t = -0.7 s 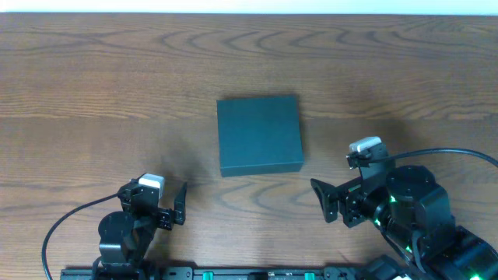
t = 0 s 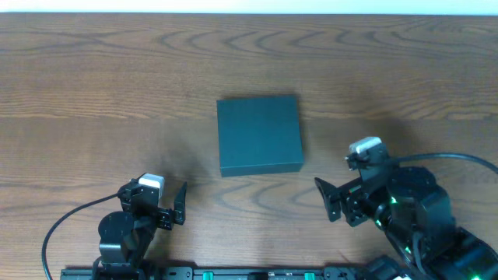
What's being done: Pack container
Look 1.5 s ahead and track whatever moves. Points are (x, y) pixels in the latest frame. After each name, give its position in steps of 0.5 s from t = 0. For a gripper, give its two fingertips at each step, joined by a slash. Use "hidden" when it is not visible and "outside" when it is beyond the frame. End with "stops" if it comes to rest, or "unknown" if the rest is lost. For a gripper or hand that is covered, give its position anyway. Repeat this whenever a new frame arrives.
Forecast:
robot's right gripper: (316, 180)/(359, 159) (317, 197)/(354, 178) stops

